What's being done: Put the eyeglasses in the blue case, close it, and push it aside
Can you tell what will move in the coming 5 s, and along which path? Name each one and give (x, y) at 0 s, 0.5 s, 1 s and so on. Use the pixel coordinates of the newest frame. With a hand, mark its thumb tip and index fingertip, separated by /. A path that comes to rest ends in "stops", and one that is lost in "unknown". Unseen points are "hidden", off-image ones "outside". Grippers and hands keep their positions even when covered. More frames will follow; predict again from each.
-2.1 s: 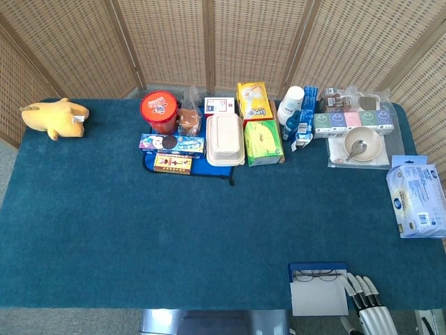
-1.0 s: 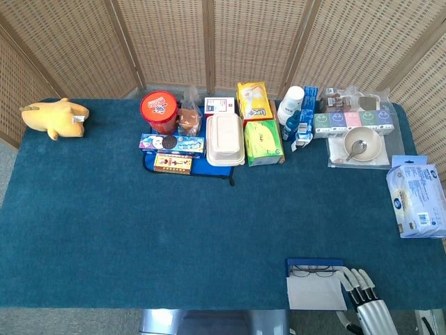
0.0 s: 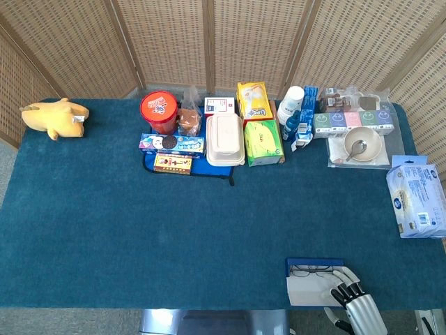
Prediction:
blue eyeglasses case: (316, 282) (316, 281) (316, 281) (315, 278) (313, 273) (313, 265) (311, 262) (312, 262) (313, 260) (314, 255) (314, 255)
black-framed eyeglasses: (313, 271) (313, 271) (313, 271) (312, 270) (311, 267) (311, 261) (311, 258) (311, 258) hidden hidden hidden
right robot hand: (325, 307)/(334, 271) (322, 305)/(329, 271) (320, 304)/(327, 270) (318, 299)/(324, 269) (317, 292)/(317, 266) (318, 278)/(314, 257) (320, 265)/(312, 249) (319, 260)/(311, 239) (319, 253)/(311, 233) (321, 248)/(311, 230) (319, 248)/(310, 227)

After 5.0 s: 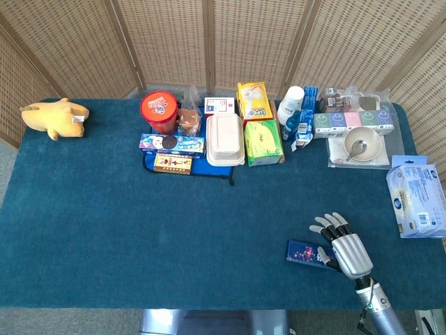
blue eyeglasses case: (314, 255) (314, 255) (314, 255) (314, 255) (314, 254) (313, 252) (311, 249) (309, 236) (298, 223) (289, 216) (287, 216)
right robot hand: (319, 248)/(310, 227) (311, 265)/(301, 232) (310, 271)/(299, 233) (311, 269)/(302, 231) (313, 268)/(304, 229) (312, 265)/(304, 231) (311, 261)/(303, 235) (310, 248)/(301, 223) (299, 235)/(289, 211) (290, 228)/(280, 202) (299, 227)/(287, 192)

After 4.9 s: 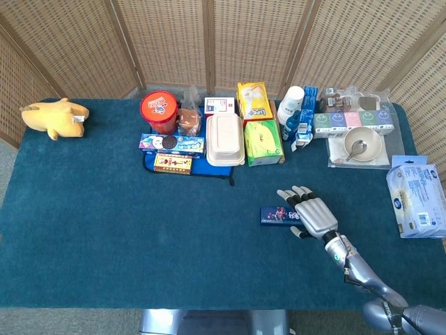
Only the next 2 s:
left robot hand: outside outside (13, 249)/(12, 226) (23, 255)/(22, 233) (22, 256)/(20, 234)
right robot hand: (292, 228)/(278, 191) (327, 225)/(321, 194) (365, 230)/(364, 206) (381, 240)/(383, 220) (379, 246)/(380, 226)

